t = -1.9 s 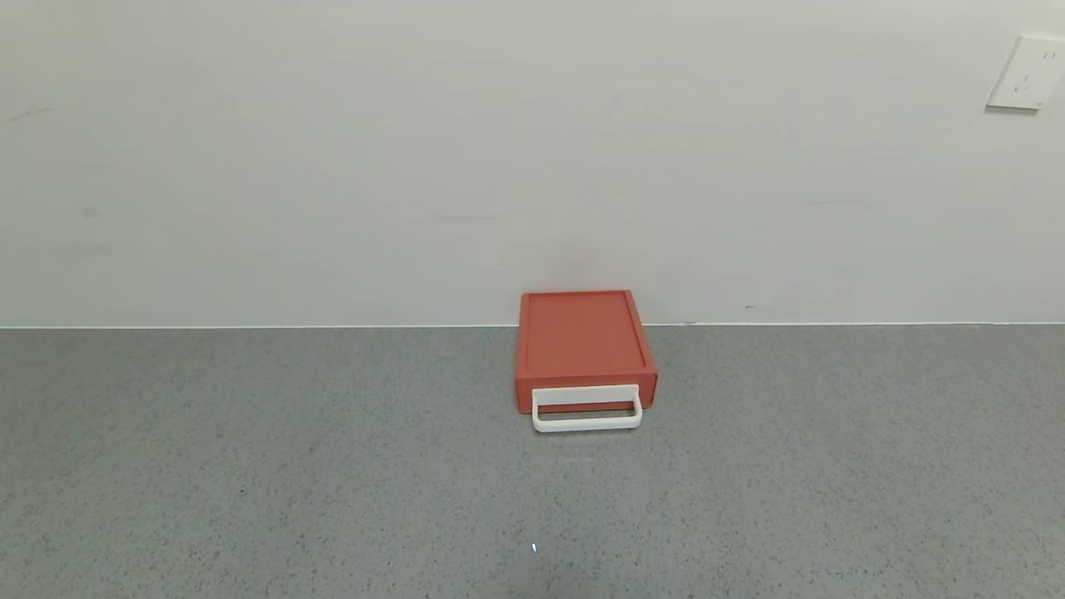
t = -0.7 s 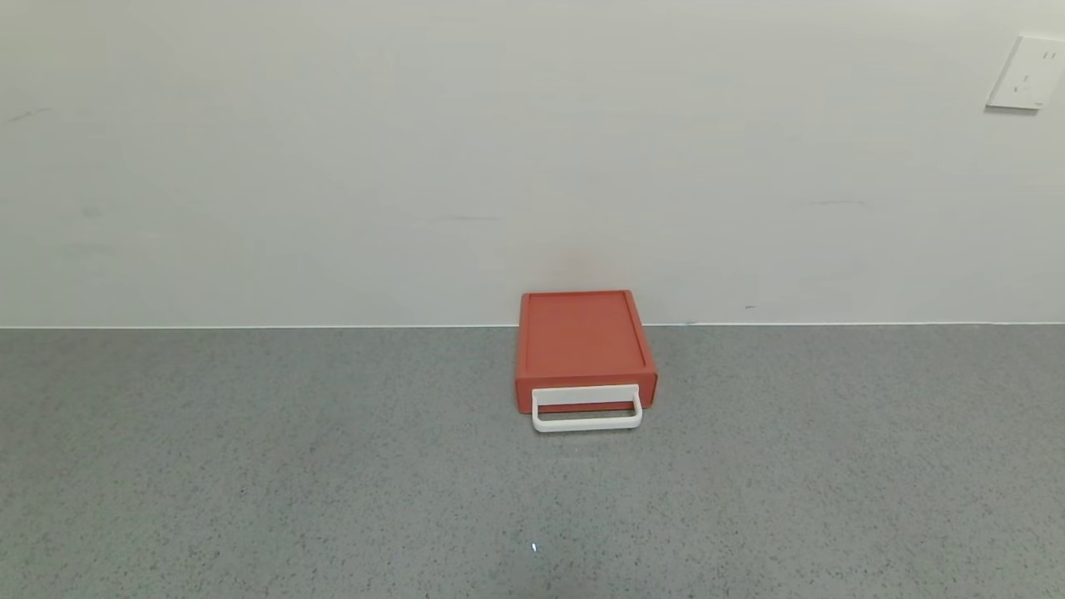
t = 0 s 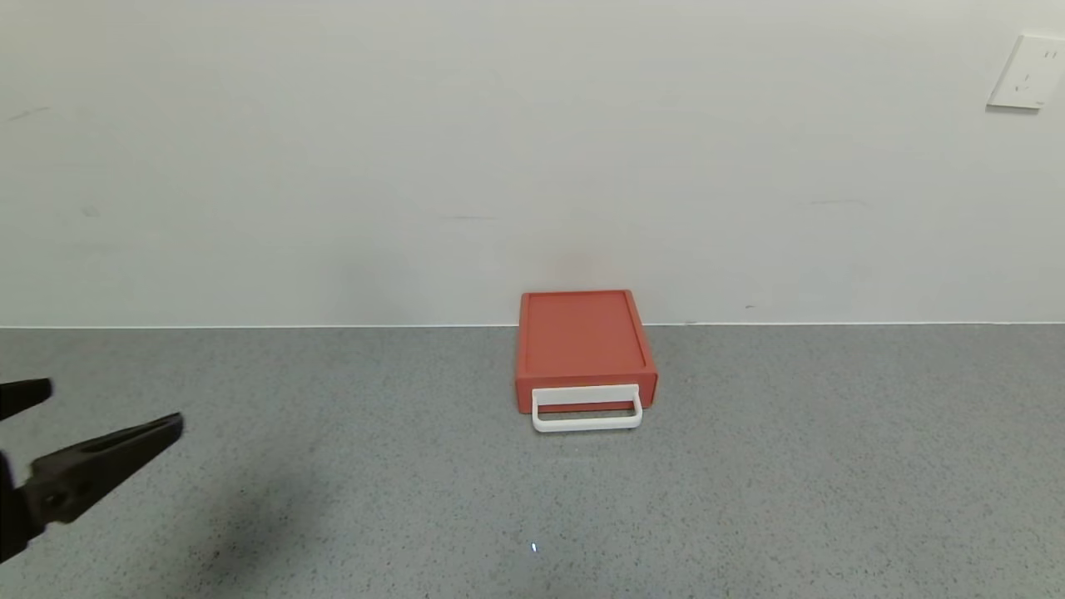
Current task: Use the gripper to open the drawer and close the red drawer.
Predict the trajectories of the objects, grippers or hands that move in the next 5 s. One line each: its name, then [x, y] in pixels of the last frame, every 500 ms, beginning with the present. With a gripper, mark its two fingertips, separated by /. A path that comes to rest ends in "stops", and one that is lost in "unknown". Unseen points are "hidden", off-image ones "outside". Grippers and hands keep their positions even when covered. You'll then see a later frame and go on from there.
red drawer with white handle: [586, 361] [586, 361] [586, 361] [586, 361] [586, 361] [586, 361] [586, 361] [586, 363] [586, 371] [588, 382] [590, 393]
robot's left gripper: [74, 396]/[194, 430] [331, 352]/[398, 400] [491, 369]/[547, 416] [563, 402]/[617, 455] [577, 417]/[627, 471] [585, 416]/[633, 469] [591, 419]/[638, 470] [586, 423]/[633, 475] [585, 436]/[639, 483] [578, 448]/[640, 490] [577, 462]/[642, 511]

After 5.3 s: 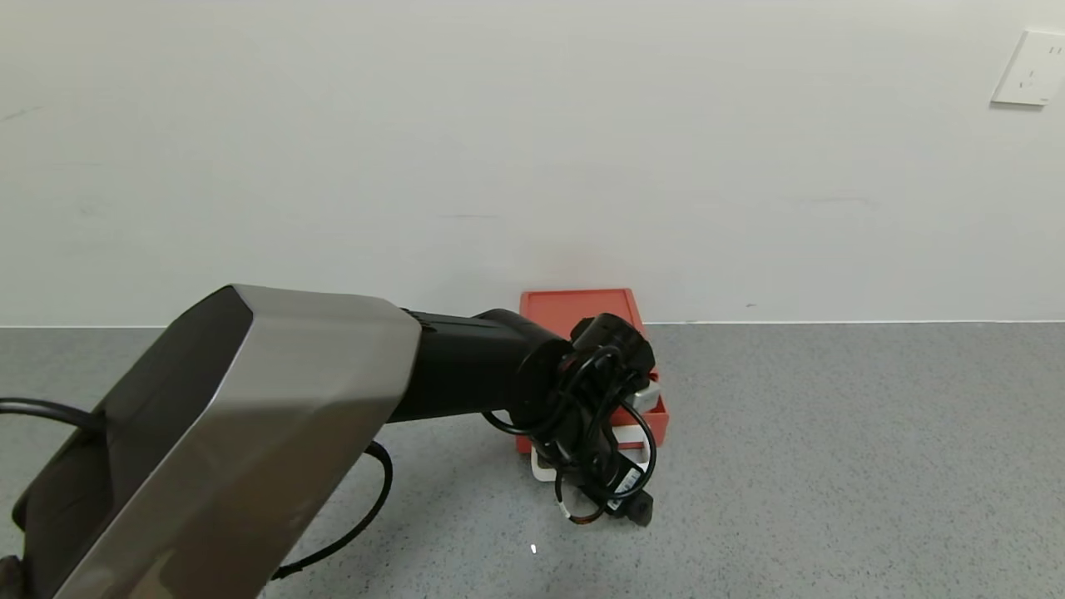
red drawer with white handle: [591, 399] [592, 411] [593, 422] [594, 434] [596, 448] [597, 459] stops
robot's left gripper: [578, 472]/[643, 524] [579, 494]/[649, 551] [578, 510]/[651, 570] [578, 523]/[654, 583] [577, 546]/outside [577, 550]/outside [576, 545]/outside [577, 522]/[657, 590] [564, 529]/[660, 585] [527, 536]/[641, 579] [487, 519]/[605, 555]

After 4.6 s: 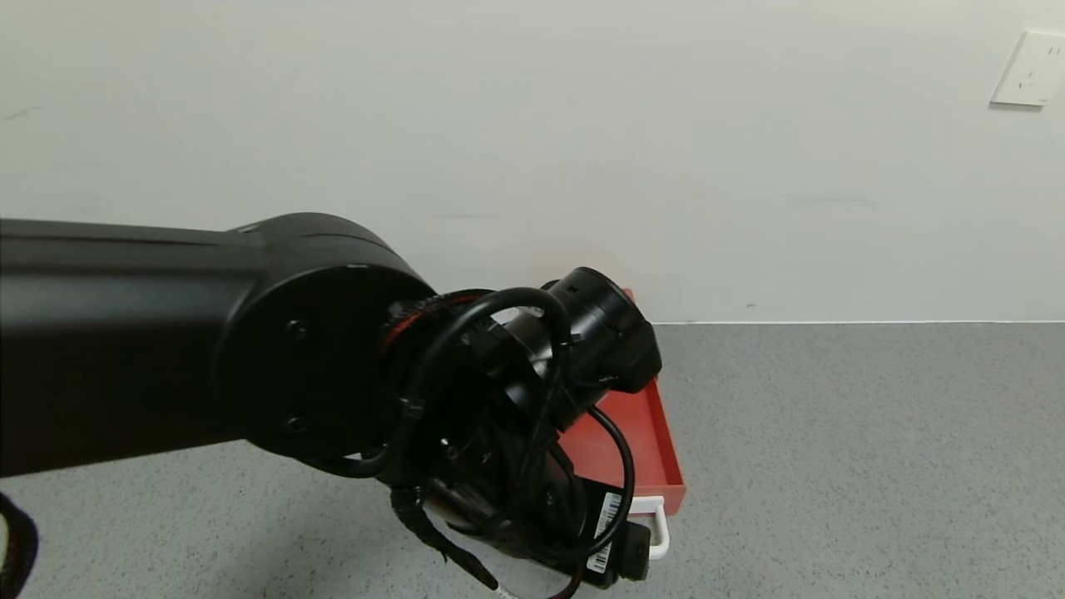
robot's left gripper: [521, 534]/[637, 576] [482, 518]/[600, 549] [479, 513]/[597, 540] [514, 512]/[636, 546] [587, 512]/[704, 559] [646, 533]/[760, 582] [671, 534]/[781, 572] [671, 535]/[778, 561] [652, 522]/[754, 531] [643, 535]/[746, 548] [622, 540]/[723, 554]

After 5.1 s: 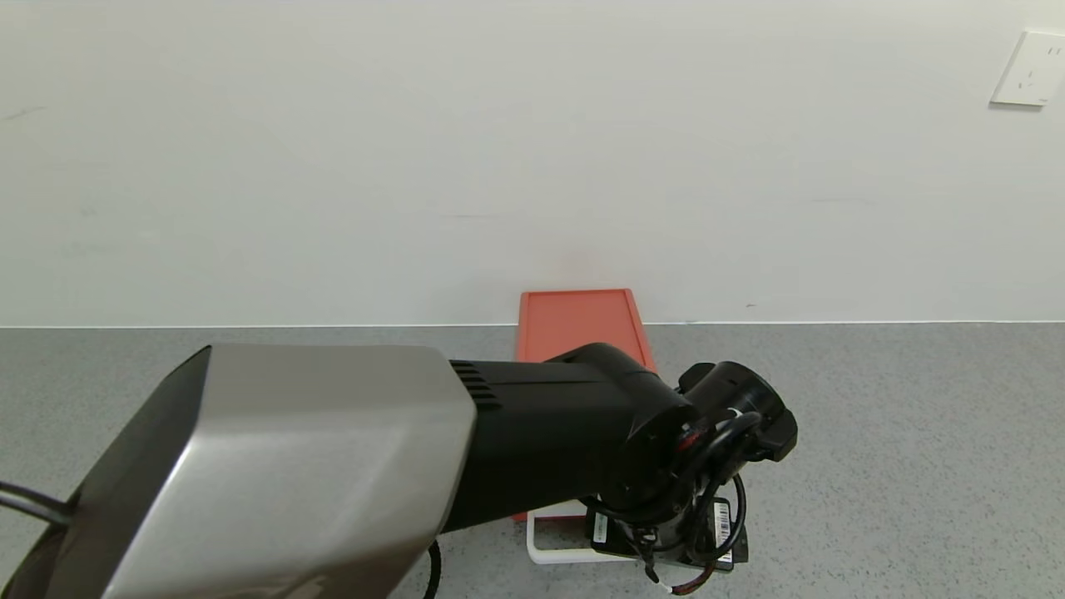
red drawer with white handle: [597, 461] [597, 461] [597, 461] [597, 461] [597, 461] [596, 454] [594, 437] [592, 416] [590, 398] [588, 384] [586, 372]
robot's left gripper: [617, 543]/[719, 558] [577, 571]/[680, 578] [555, 589]/[655, 591] [550, 584]/[645, 587] [553, 575]/[646, 578] [551, 559]/[640, 558] [544, 539]/[631, 539] [544, 507]/[627, 507] [545, 487]/[625, 489] [543, 471]/[621, 473] [538, 454]/[612, 456]

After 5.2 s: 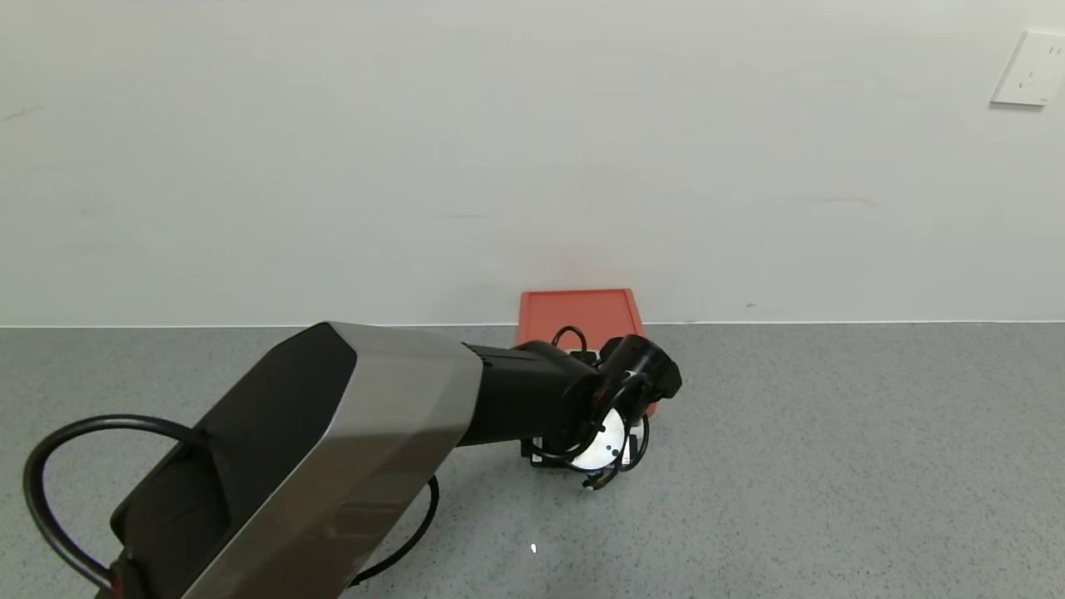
robot's left gripper: [540, 450]/[614, 453] [539, 444]/[612, 448] [538, 440]/[610, 445] [538, 437]/[609, 441] [537, 436]/[608, 441] [538, 439]/[609, 444] [535, 463]/[617, 477] [488, 428]/[577, 450] [327, 421]/[423, 456] outside outside

